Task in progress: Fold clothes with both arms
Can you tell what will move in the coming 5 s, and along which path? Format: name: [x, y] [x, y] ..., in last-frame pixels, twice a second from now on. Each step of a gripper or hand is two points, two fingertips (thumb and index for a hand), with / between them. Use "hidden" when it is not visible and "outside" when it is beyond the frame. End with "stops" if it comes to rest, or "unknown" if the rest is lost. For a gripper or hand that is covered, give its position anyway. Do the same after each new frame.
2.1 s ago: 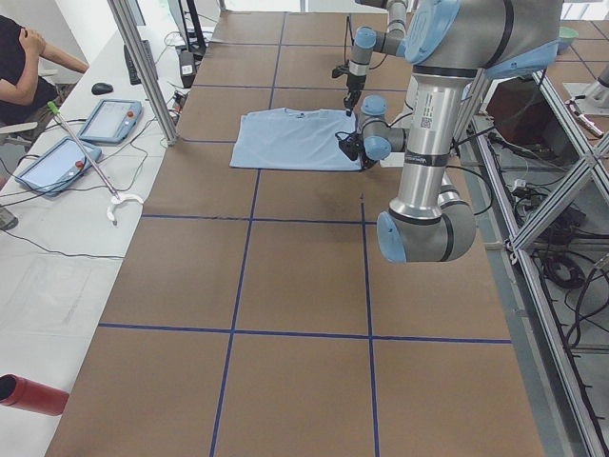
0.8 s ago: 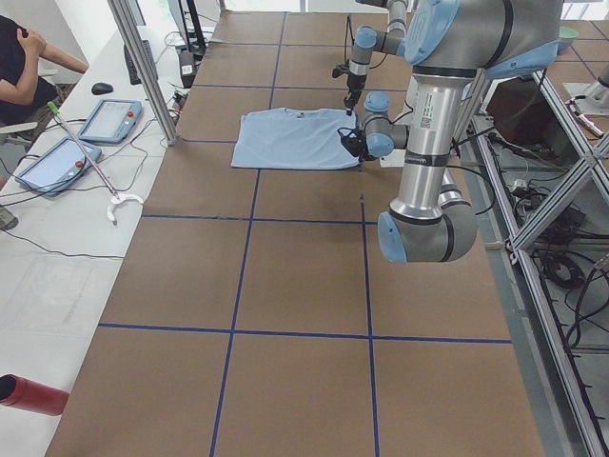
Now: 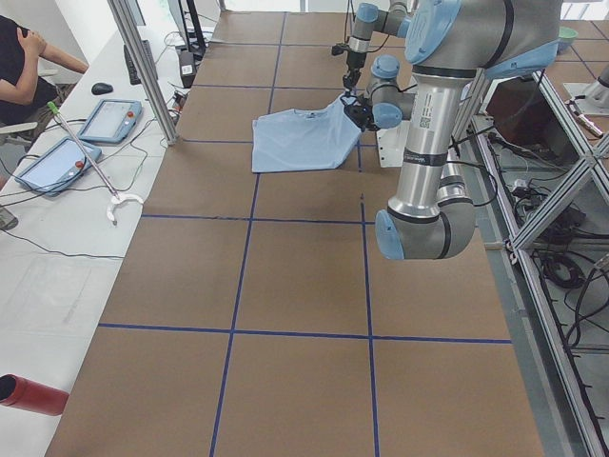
light blue shirt: [304, 138] [290, 141] [284, 142] [280, 145] stops
human hand on the left: [24, 33]/[18, 28] [24, 33]/[19, 28] [25, 33]/[20, 28] [28, 36]/[23, 30] [44, 43]/[43, 41] [66, 52]/[71, 56] [78, 58]/[87, 64] [79, 59]/[88, 64] stops
robot's left gripper: [360, 131]/[360, 130] [307, 133]/[307, 133] [272, 152]/[272, 151] [237, 162]/[235, 156] [234, 154]/[231, 141] [236, 149]/[233, 135] [237, 146]/[233, 132] [238, 142]/[235, 128] [239, 148]/[237, 134] [228, 181]/[230, 167] [192, 239]/[200, 223]
robot's right gripper: [345, 98]/[345, 98] [297, 99]/[297, 99] [270, 106]/[271, 106] [244, 113]/[252, 109] [242, 107]/[253, 102] [266, 118]/[270, 115] [271, 125]/[271, 125] [245, 113]/[245, 113] [233, 93]/[233, 93] [238, 54]/[238, 54] [251, 20]/[251, 20]

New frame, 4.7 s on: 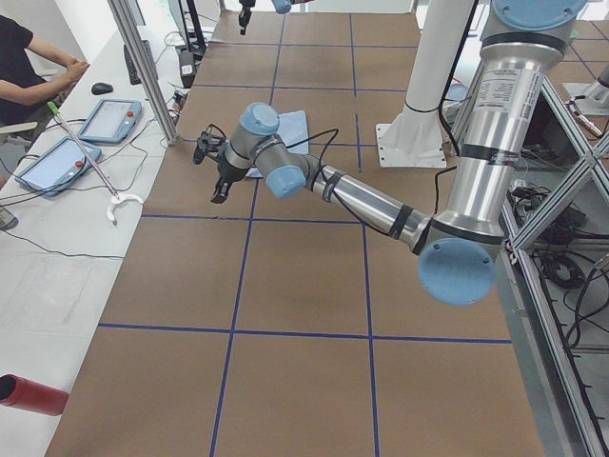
robot's left gripper: [214, 202]/[218, 187] [189, 271]/[198, 252] [219, 303]/[227, 272] [247, 321]/[261, 288] [245, 305]/[259, 274] [247, 287]/[261, 256] [249, 281]/[264, 251] [251, 292]/[264, 261] [248, 290]/[263, 259] [248, 292]/[262, 262] [252, 307]/[264, 275]
robot's right gripper: [243, 37]/[243, 37] [258, 15]/[258, 15] [273, 14]/[273, 11] [280, 15]/[281, 7] [287, 21]/[288, 14] [291, 23]/[291, 16] [292, 21]/[291, 13] [293, 23]/[292, 16] stops

